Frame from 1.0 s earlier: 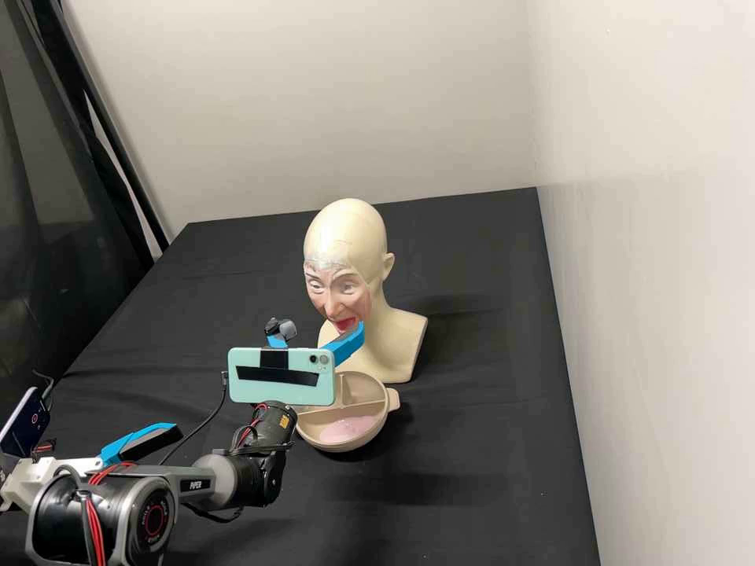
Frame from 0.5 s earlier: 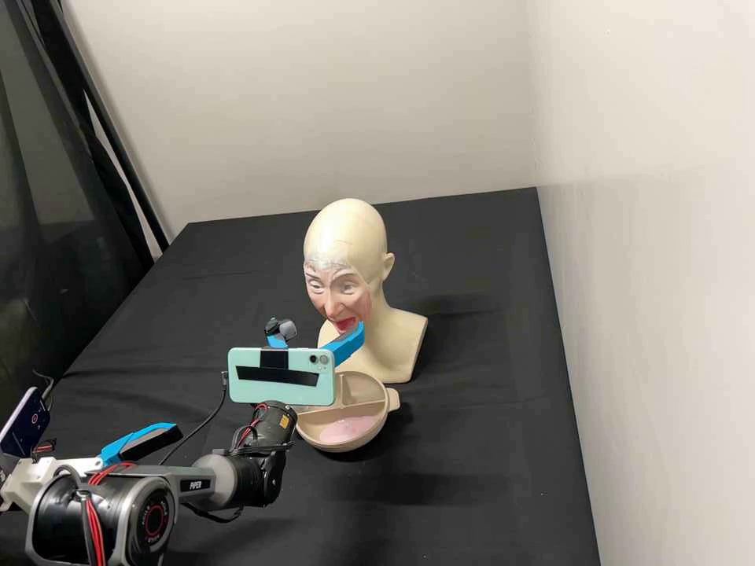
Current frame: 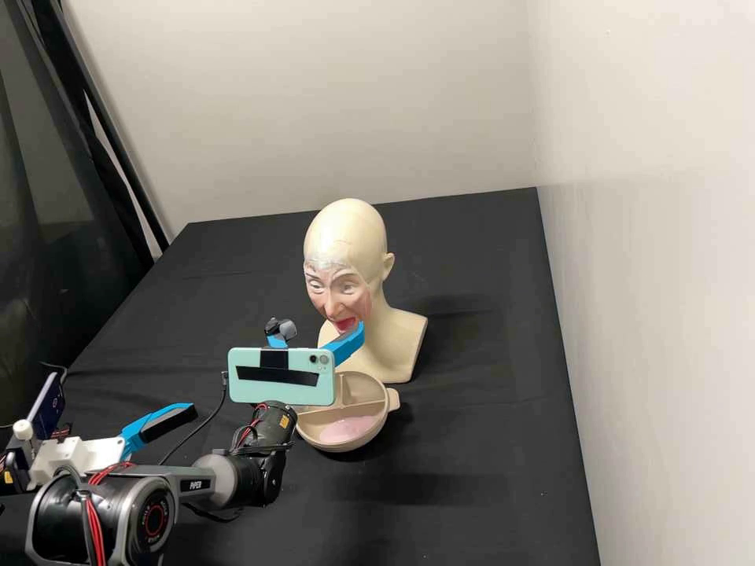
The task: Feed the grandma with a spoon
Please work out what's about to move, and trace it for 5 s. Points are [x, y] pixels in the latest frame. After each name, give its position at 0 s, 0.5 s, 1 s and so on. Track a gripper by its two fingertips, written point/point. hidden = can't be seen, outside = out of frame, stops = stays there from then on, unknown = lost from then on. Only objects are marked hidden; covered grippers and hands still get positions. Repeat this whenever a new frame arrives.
left gripper: [195, 409]/[189, 481] [204, 396]/[203, 470] [210, 389]/[210, 461] [210, 387]/[212, 455] [210, 387]/[213, 456] [210, 387]/[214, 458] stops
right gripper: [275, 320]/[362, 322] [275, 320]/[362, 322] [275, 320]/[362, 322] [275, 323]/[364, 326] [277, 331]/[368, 335] [281, 336]/[369, 341] [289, 340]/[360, 344] [304, 351]/[359, 353] [313, 381]/[357, 381] [322, 412]/[355, 410] [330, 411]/[347, 411]

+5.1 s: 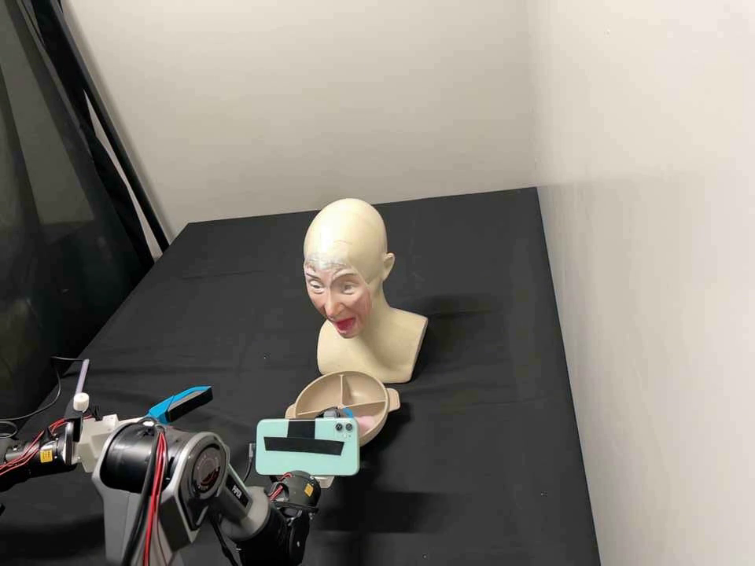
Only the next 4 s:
right gripper: [330, 410]/[346, 410] [335, 403]/[349, 403] [336, 389]/[350, 390] [336, 360]/[349, 361] [332, 332]/[345, 333] [325, 316]/[339, 318] stops

